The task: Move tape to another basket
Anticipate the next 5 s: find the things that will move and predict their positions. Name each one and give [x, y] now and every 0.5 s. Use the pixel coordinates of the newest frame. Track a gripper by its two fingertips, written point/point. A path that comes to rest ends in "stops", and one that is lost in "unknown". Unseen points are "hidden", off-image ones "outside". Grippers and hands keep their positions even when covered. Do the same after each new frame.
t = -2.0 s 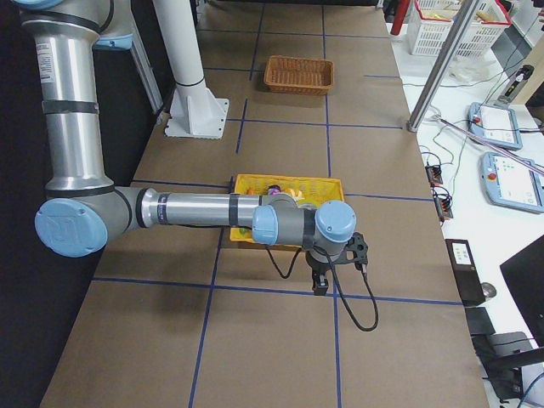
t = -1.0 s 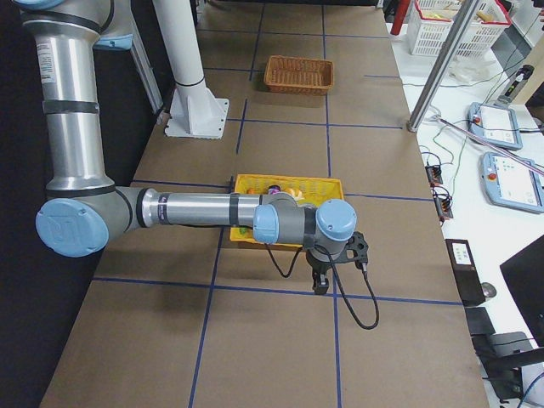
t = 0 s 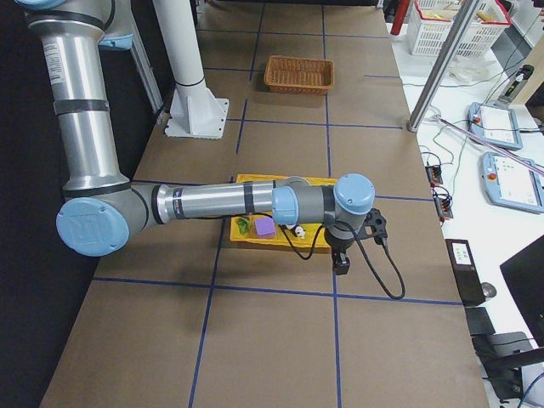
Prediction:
yellow tape roll: hidden hidden [313, 212] [313, 212] [313, 212] [313, 212] [313, 212] [319, 200] [327, 184] [327, 140] [315, 105]
robot's left gripper: outside outside outside outside outside outside outside outside outside [324, 4]/[325, 11] [319, 29]/[323, 30]
robot's right gripper: [329, 240]/[335, 269] [333, 214]/[337, 240] [323, 206]/[327, 228] [314, 206]/[320, 227] [311, 213]/[316, 234] [309, 217]/[314, 237] [313, 221]/[315, 226] [318, 212]/[319, 217] [325, 186]/[326, 191] [321, 141]/[320, 146] [309, 116]/[308, 121]

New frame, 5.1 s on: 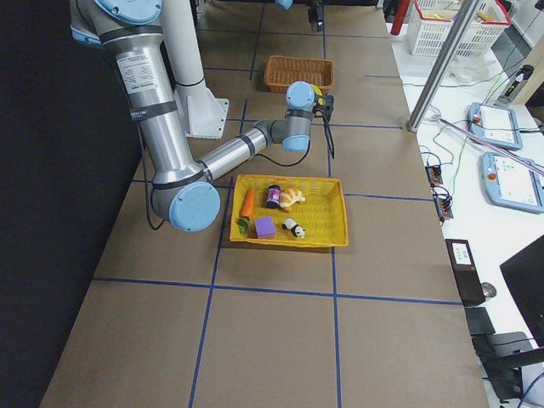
yellow tape roll: [312, 95] [287, 79] [268, 65] [261, 59] [257, 57] [253, 56] [250, 54] [248, 54] [248, 54] stops
robot's left gripper: [314, 33]/[319, 33] [297, 36]/[304, 29] [286, 33]/[294, 21] [273, 37]/[282, 20] [259, 45]/[270, 27] [254, 47]/[265, 28] [253, 50]/[264, 31] [252, 51]/[264, 33] [250, 52]/[262, 34] [252, 52]/[260, 38] [254, 48]/[257, 44]
robot's right gripper: [306, 110]/[305, 115] [286, 90]/[285, 95] [265, 74]/[264, 79] [260, 68]/[259, 73] [259, 67]/[258, 72] [255, 64]/[254, 69] [250, 64]/[249, 68] [248, 63]/[247, 68] [247, 63]/[246, 68] [246, 63]/[246, 68] [248, 58]/[244, 78]

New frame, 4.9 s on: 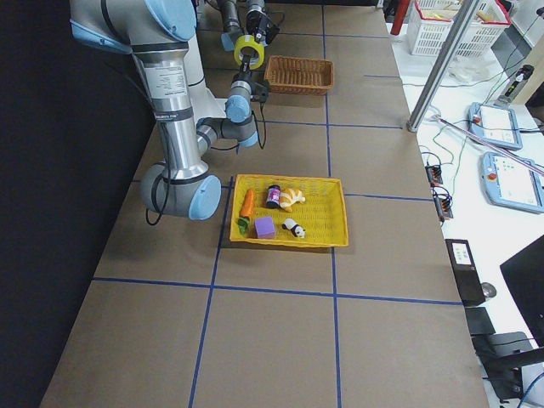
yellow tape roll: [249, 52] [257, 47] [265, 43] [280, 46] [296, 50] [308, 53] [301, 58] [295, 62] [290, 68] [290, 76] [290, 76]
robot's left gripper: [254, 48]/[257, 44] [254, 47]/[256, 43] [270, 40]/[272, 36] [290, 43]/[292, 41] [304, 50]/[305, 49] [310, 57]/[311, 57] [298, 73]/[298, 74] [290, 72]/[290, 74] [291, 72]/[291, 75] [294, 67]/[294, 75] [307, 45]/[307, 54]
robot's right gripper: [247, 59]/[244, 76] [248, 58]/[244, 78] [248, 57]/[245, 77] [271, 70]/[268, 92] [302, 107]/[302, 129] [323, 146]/[327, 166] [333, 170]/[341, 190] [337, 176]/[344, 197] [340, 184]/[348, 206] [335, 205]/[344, 229] [312, 243]/[321, 270]

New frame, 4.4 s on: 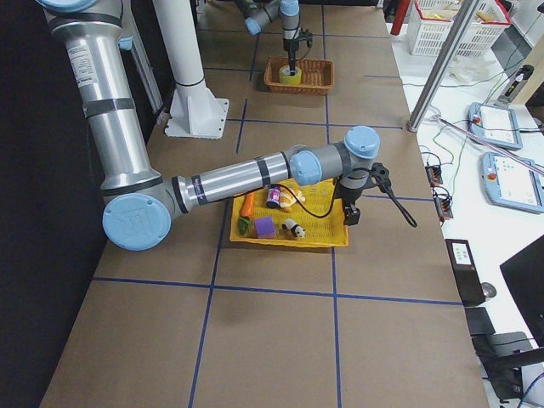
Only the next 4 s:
robot's left gripper: [293, 68]/[293, 76] [305, 50]/[305, 58] [316, 20]/[314, 28] [315, 1]/[313, 7] outside/[308, 6] outside/[305, 2] outside/[300, 3] stops
robot's right gripper: [337, 201]/[346, 225] [315, 238]/[324, 265] [306, 251]/[314, 279] [305, 256]/[310, 285] [305, 257]/[309, 288] stops

